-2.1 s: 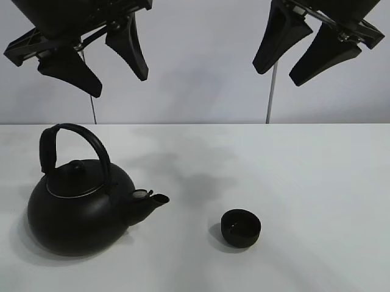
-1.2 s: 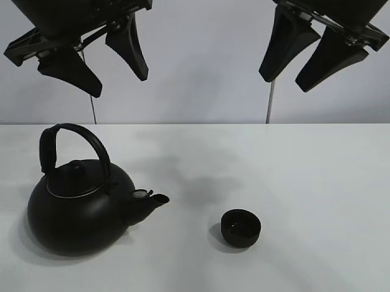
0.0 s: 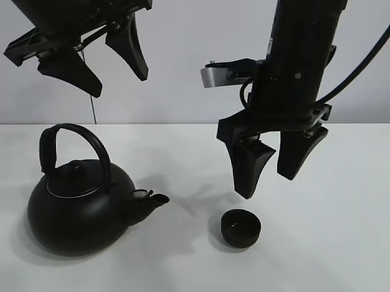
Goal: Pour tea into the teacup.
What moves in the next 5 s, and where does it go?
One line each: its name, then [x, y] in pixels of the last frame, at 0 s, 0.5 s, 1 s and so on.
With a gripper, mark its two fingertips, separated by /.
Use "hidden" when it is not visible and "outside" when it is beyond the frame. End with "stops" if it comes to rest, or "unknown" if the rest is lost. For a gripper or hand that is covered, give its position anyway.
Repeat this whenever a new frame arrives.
small black teacup: [241, 229] [241, 229] [240, 228] [237, 227] [225, 214] [212, 198] [203, 189] [203, 189] [197, 184] [189, 194] [182, 203]
right gripper: [246, 197]/[288, 178] [232, 224]/[273, 199] [222, 244]/[259, 217] [221, 244]/[250, 225] [209, 230]/[236, 215] [195, 213]/[221, 201] [186, 202]/[212, 192] [185, 203]/[213, 191] [180, 197]/[208, 185] [173, 206]/[202, 195] [166, 214]/[196, 204]

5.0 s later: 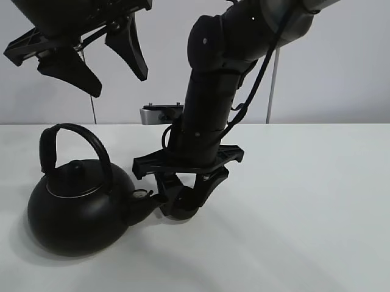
small black teacup: [182, 203] [179, 201] [175, 198] stops
right gripper: [166, 214]/[196, 204] [163, 210]/[195, 202] [158, 204]/[194, 198] [160, 206]/[195, 199] [182, 173]/[218, 170] [203, 141]/[240, 144] [223, 96]/[262, 105] [247, 62]/[287, 72] [263, 56]/[303, 64] [265, 53]/[305, 62] [266, 52]/[306, 61]

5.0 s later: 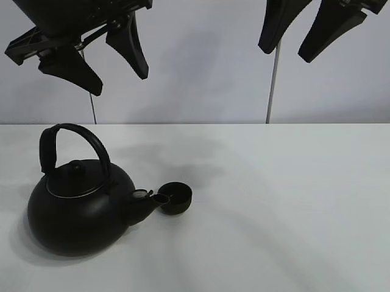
left gripper: [98, 94]/[144, 78] [100, 85]/[146, 70] [100, 66]/[143, 58] outside [49, 83]/[51, 69] [17, 124]/[19, 111] [11, 127]/[13, 114] [22, 160]/[32, 129] [45, 170]/[56, 137] [70, 173]/[78, 143] [79, 180]/[82, 149]

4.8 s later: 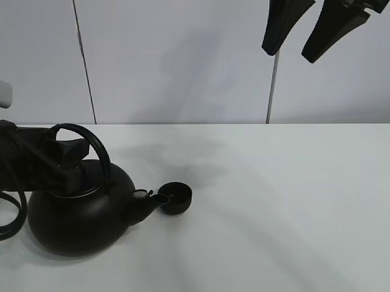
black teapot: [85, 201] [85, 201] [85, 201] [85, 200] [85, 200] [105, 147] [109, 144] [110, 144] [107, 144] [103, 146] [96, 146]
left gripper: [80, 179]/[88, 147] [77, 181]/[77, 151] [75, 180]/[70, 152] [68, 181]/[65, 148] [63, 182]/[63, 146] [84, 126]/[79, 97] [98, 122]/[90, 96] [106, 123]/[96, 95] [104, 127]/[96, 94] [101, 131]/[94, 94] [97, 136]/[92, 95]

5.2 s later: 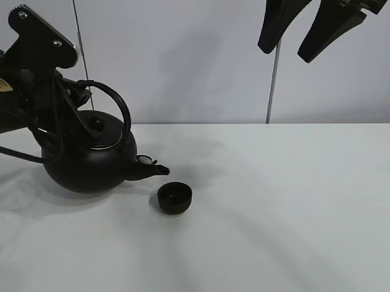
black teapot: [94, 147] [95, 147] [103, 144] [86, 145] [64, 157] [60, 175] [54, 182] [51, 184] [56, 187] [58, 192] [58, 201]
left gripper: [96, 137]/[91, 95] [96, 137]/[91, 95] [97, 125]/[88, 96] [72, 119]/[62, 96] [45, 133]/[38, 105] [38, 154]/[37, 120] [32, 160]/[29, 128] [29, 159]/[23, 131] [34, 166]/[30, 134] [37, 172]/[33, 138] [37, 180]/[35, 147]
right gripper: [265, 52]/[306, 61] [265, 52]/[306, 61] [265, 52]/[306, 61] [265, 52]/[305, 61] [264, 51]/[304, 61] [263, 51]/[303, 61] [261, 49]/[301, 60] [258, 47]/[298, 58] stops

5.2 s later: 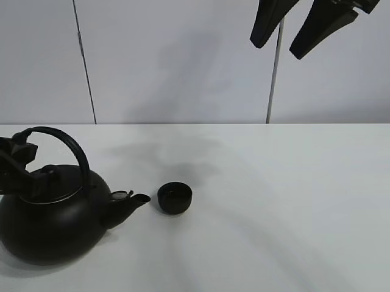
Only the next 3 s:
black teapot: [58, 206] [60, 208] [62, 209] [61, 212] [60, 214] stops
left gripper: [38, 184]/[37, 151] [44, 183]/[42, 155] [50, 182]/[48, 159] [31, 174]/[38, 154] [15, 165]/[29, 148] [14, 143]/[32, 126] [33, 58]/[71, 54]

